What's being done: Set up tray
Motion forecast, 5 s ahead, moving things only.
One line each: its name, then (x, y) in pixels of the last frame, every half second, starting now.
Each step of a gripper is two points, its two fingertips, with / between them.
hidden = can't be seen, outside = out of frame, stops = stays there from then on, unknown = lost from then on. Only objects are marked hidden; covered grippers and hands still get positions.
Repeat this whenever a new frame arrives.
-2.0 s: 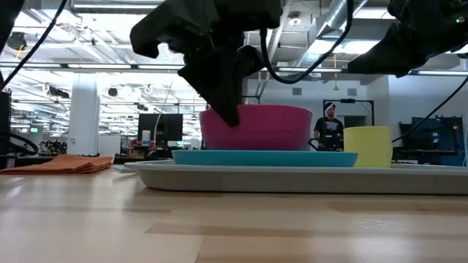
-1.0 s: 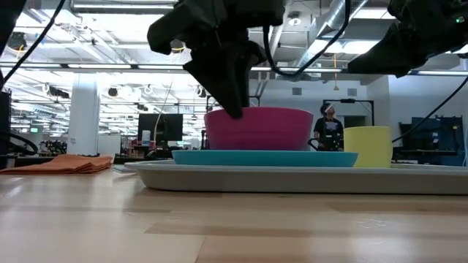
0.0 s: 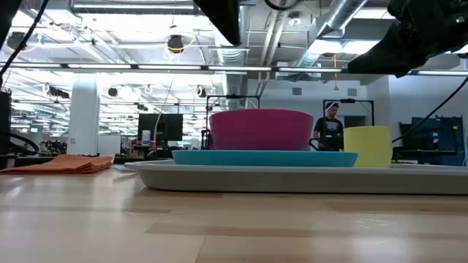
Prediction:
orange cloth napkin: (60, 165) (60, 165) (60, 165) (60, 165) (60, 165) (60, 165) (60, 165) (61, 166) (75, 157) (140, 111) (205, 65)
robot's left gripper: (237, 46)/(232, 44) outside (103, 74)/(105, 76) (90, 155)/(90, 158) (92, 158)/(92, 161) (90, 160)/(86, 164) (95, 157)/(91, 163) (88, 171)/(86, 181) (77, 179)/(77, 182) (108, 141)/(108, 141) outside

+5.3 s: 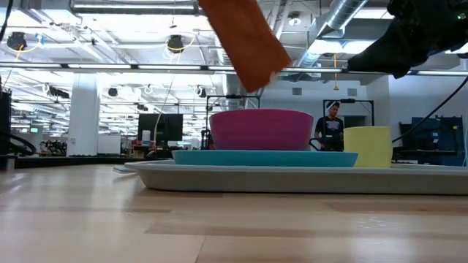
orange cloth napkin: (244, 38) (286, 89) (315, 108) (344, 126) (355, 144) (356, 155) (356, 155) (356, 155) (363, 157) (370, 161) (373, 162)
robot's left gripper: outside (281, 41)/(281, 41) (316, 97)/(316, 97) (362, 80)/(363, 79) (403, 74)/(409, 70) (373, 75)/(381, 71) (284, 7)/(284, 7) outside outside stops
robot's right gripper: (348, 64)/(348, 68) (355, 34)/(354, 40) (360, 30)/(359, 35) (360, 30)/(359, 35) (360, 31)/(359, 36) (361, 31)/(360, 36) (347, 75)/(347, 76) (333, 138)/(333, 138) (359, 171)/(359, 171) (402, 175)/(402, 175) (363, 139)/(363, 139)

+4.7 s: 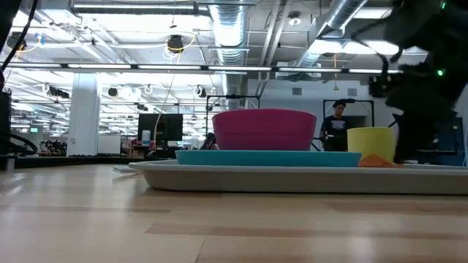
robot's right gripper: (397, 163)/(397, 163) (359, 143)/(359, 143) (363, 173)/(363, 173) (358, 160)/(358, 160) (398, 114)/(398, 114) outside outside outside outside outside outside

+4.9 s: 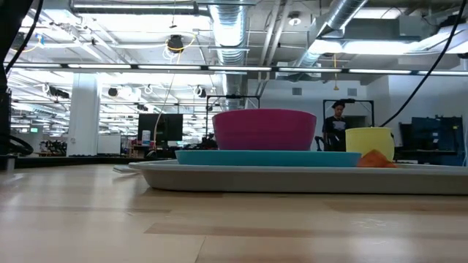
blue plate: (268, 160) (268, 160) (263, 160) (259, 160) stops
metal fork: hidden hidden hidden (450, 109) (404, 140) (374, 148) hidden hidden hidden hidden hidden
robot's left gripper: outside outside outside outside outside outside outside outside outside (146, 39)/(146, 39) (28, 107)/(26, 108)
robot's right gripper: outside outside outside (453, 110)/(453, 110) (368, 125)/(369, 125) (368, 159)/(368, 159) (369, 169)/(379, 169) (334, 101)/(348, 107) (331, 48)/(339, 57) (331, 45)/(337, 51) (330, 44)/(335, 48)

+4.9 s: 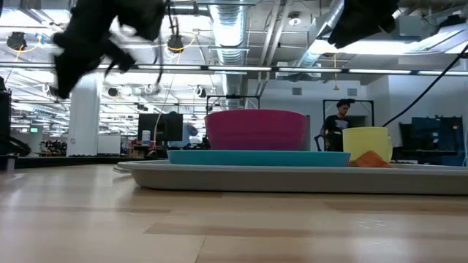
spoon with teal handle: hidden hidden hidden hidden hidden hidden (173, 62) (199, 53) (209, 50) (211, 48) (214, 57)
robot's left gripper: (61, 99)/(59, 100) outside outside outside outside (48, 85)/(49, 84) (174, 58)/(175, 57) (212, 47)/(213, 47) (222, 40)/(223, 40) (224, 36)/(225, 35) (226, 42)/(227, 42)
robot's right gripper: (329, 44)/(335, 48) (330, 45)/(335, 48) (331, 46)/(335, 48) (330, 46)/(335, 48) (330, 46)/(334, 48) (329, 45)/(334, 47) (306, 22)/(311, 28) (251, 21)/(258, 29) (232, 5)/(240, 13) (231, 1)/(238, 10) outside/(233, 3)

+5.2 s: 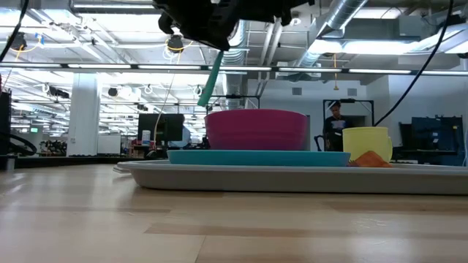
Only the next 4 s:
pink bowl: (256, 134) (256, 134) (256, 134) (256, 134) (266, 134) (276, 133) (284, 132) stops
spoon with teal handle: (217, 63) (214, 63) (211, 63) (208, 64) (288, 76) (368, 89) (428, 101) (408, 114) (388, 126)
robot's left gripper: (226, 47)/(227, 47) (223, 47)/(224, 47) (224, 42)/(225, 43) (226, 41)/(229, 43) outside/(208, 0) outside outside outside (203, 1)/(206, 1)
robot's right gripper: (227, 12)/(232, 16) (230, 23)/(234, 25) (234, 30)/(237, 32) (240, 40)/(240, 40) (296, 47)/(296, 47) (371, 22)/(371, 22) (397, 68)/(397, 68) (364, 104)/(364, 104) (352, 100)/(352, 100)

